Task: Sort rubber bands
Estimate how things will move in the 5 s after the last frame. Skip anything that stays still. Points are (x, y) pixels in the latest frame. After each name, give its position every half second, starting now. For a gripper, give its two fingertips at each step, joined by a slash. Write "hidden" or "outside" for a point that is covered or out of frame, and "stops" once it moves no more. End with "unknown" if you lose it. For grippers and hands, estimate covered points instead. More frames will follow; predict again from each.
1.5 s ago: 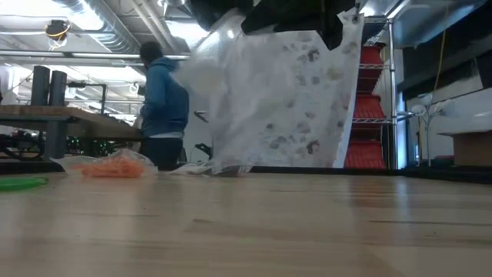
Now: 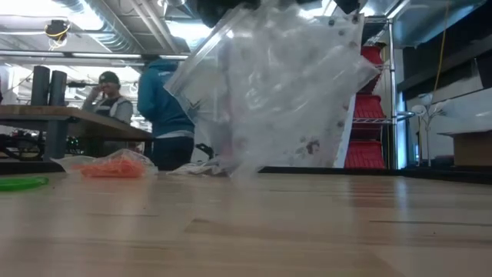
clear plastic zip bag: (269, 89) (269, 90) (269, 90) (269, 90) (270, 87) (263, 86) (244, 98) (234, 106) (230, 102) stops
robot's left gripper: (257, 5)/(256, 1) (259, 2)/outside (256, 6)/(255, 3) (231, 34)/(230, 31) (175, 79)/(173, 77) (196, 47)/(193, 41) (198, 21)/(193, 5) (203, 45)/(197, 31) (200, 45)/(190, 30) (204, 49)/(194, 35) (205, 63)/(196, 51)
robot's right gripper: outside/(279, 6) outside/(262, 4) (262, 3)/(262, 3) (265, 4)/(265, 4) (269, 2)/(269, 2) (269, 4)/(269, 4) (254, 28)/(254, 28) (241, 16)/(241, 16) stops

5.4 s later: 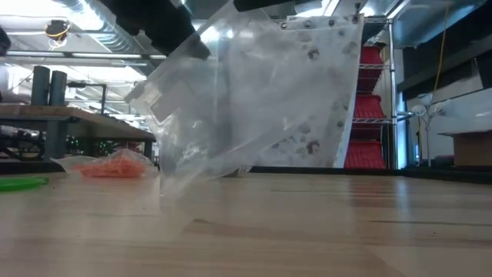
clear plastic zip bag: (229, 99) (217, 92) (211, 91) (213, 98) (209, 100) (207, 102) (205, 103) (203, 99) (196, 99) stops
robot's left gripper: (207, 56)/(198, 44) (205, 65)/(205, 65) (202, 75)/(202, 75) (205, 70)/(205, 70) (205, 68)/(205, 68) (201, 76)/(201, 76) (200, 74)/(200, 74) (195, 70)/(195, 70) (197, 72)/(197, 72) (203, 68)/(203, 68) (203, 68)/(203, 68)
robot's right gripper: (238, 12)/(238, 12) (222, 7)/(222, 7) outside (207, 53)/(206, 45) (215, 69)/(214, 68) (209, 57)/(209, 56) (208, 54)/(209, 54) (207, 46)/(207, 46) (185, 61)/(194, 61) (195, 106)/(200, 99) (190, 105)/(195, 99)

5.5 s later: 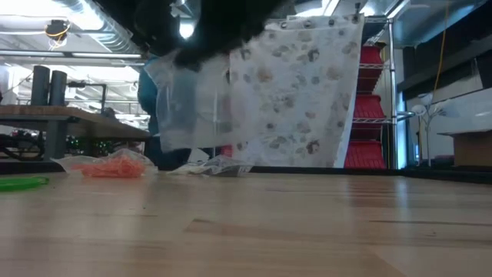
clear plastic zip bag: (200, 100) (178, 82) (184, 83) (184, 85) (185, 84) (185, 84) (190, 84) (194, 83) (203, 85) (211, 92) (195, 120)
robot's left gripper: (201, 68)/(201, 68) (174, 55)/(174, 55) (180, 55)/(180, 55) (181, 51)/(181, 51) (173, 15)/(171, 10) (176, 26)/(174, 18) (184, 50)/(186, 42) (183, 53)/(188, 43) (178, 61)/(184, 52) (173, 87)/(177, 82) (155, 58)/(155, 52)
robot's right gripper: (179, 73)/(187, 73) outside (180, 29)/(191, 38) (190, 59)/(194, 60) (198, 65)/(198, 65) (194, 61)/(194, 61) (192, 59)/(192, 59) (192, 59)/(192, 59) (192, 59)/(192, 59) (200, 60)/(200, 60) (201, 94)/(201, 94)

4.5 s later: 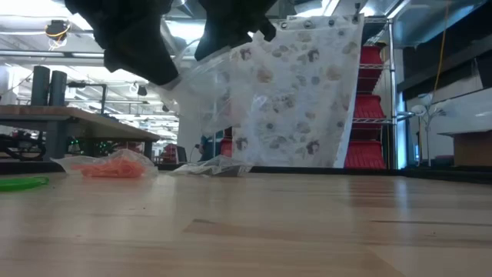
clear plastic zip bag: (211, 92) (195, 120) (194, 129) (188, 134) (182, 132) (169, 132) (148, 125) (134, 113) (134, 112) (142, 116) (164, 125)
green rubber band: (17, 183) (17, 183) (17, 183) (17, 183) (30, 164) (94, 59) (128, 33) (131, 35) (119, 60) (136, 97) (168, 131)
robot's left gripper: (173, 87)/(177, 82) (155, 58)/(155, 52) (43, 103)/(31, 96) (35, 159)/(19, 161) (43, 189)/(35, 190) (102, 50)/(101, 50) (147, 17)/(147, 17) (145, 16)/(145, 16) (135, 39)/(135, 39) (137, 20)/(129, 13) (30, 68)/(12, 49)
robot's right gripper: (200, 60)/(200, 60) (201, 94)/(201, 94) (197, 105)/(197, 105) (186, 118)/(186, 118) (182, 115)/(182, 115) (168, 116)/(168, 116) (149, 101)/(149, 101) (144, 86)/(144, 86) (144, 85)/(144, 85) (145, 86)/(145, 86) (178, 108)/(178, 108)

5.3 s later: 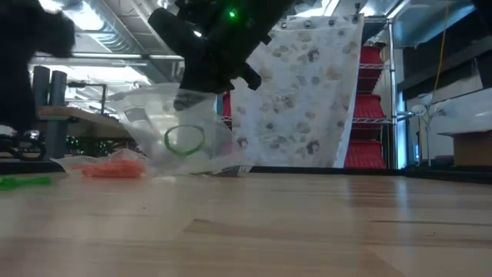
clear plastic zip bag: (178, 130) (179, 132) (180, 134) (179, 136) (176, 137) (176, 138) (178, 139) (169, 132) (144, 112) (120, 93) (121, 94)
green rubber band: (184, 140) (186, 143) (187, 146) (187, 148) (186, 151) (186, 152) (188, 152) (179, 145) (152, 127) (126, 109) (129, 114)
green rubber band: (21, 182) (22, 183) (24, 183) (27, 183) (31, 183) (33, 183) (33, 183) (45, 161) (75, 105) (105, 50) (124, 47)
robot's left gripper: (26, 129)/(29, 120) (38, 176)/(46, 170) (48, 181)/(50, 179) (82, 92)/(82, 92) (84, 82)/(84, 82) (62, 144)/(58, 142) (47, 183)/(42, 188) (38, 185)/(37, 185) (134, 32)/(134, 32) (143, 19)/(143, 19) (113, 33)/(113, 33)
robot's right gripper: (180, 110)/(180, 110) (180, 119)/(180, 119) (180, 119)/(180, 119) (179, 121)/(179, 121) (175, 123)/(175, 123) (179, 126)/(179, 126) (180, 125)/(180, 125) (179, 125)/(179, 125) (164, 118)/(164, 118) (125, 66)/(125, 66) (122, 58)/(122, 58)

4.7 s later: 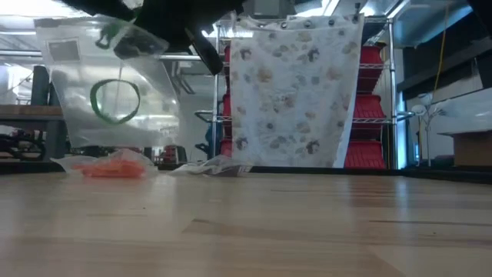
clear plastic zip bag: (110, 85) (128, 101) (146, 117) (190, 134) (188, 137) (177, 137) (138, 124) (112, 111) (106, 107) (116, 114) (125, 121)
green rubber band: (115, 102) (138, 123) (161, 145) (204, 158) (204, 162) (196, 163) (154, 158) (121, 152) (115, 150) (129, 155) (144, 160)
green rubber band: (117, 28) (129, 60) (141, 92) (180, 126) (180, 132) (172, 132) (135, 111) (109, 96) (106, 98) (120, 113) (133, 129)
thin green rubber band: hidden hidden hidden hidden hidden hidden hidden hidden (75, 20) (94, 61) (114, 102)
robot's left gripper: (133, 15)/(133, 15) (112, 39)/(108, 35) (66, 4)/outside outside outside outside outside outside (82, 9)/(81, 8) (84, 31)/(82, 30) (93, 10)/outside
robot's right gripper: (122, 59)/(122, 59) (122, 58)/(122, 58) (128, 66)/(128, 66) (191, 117)/(191, 117) (188, 127)/(188, 127) (187, 127)/(187, 127) (147, 102)/(147, 102) (121, 75)/(121, 75) stops

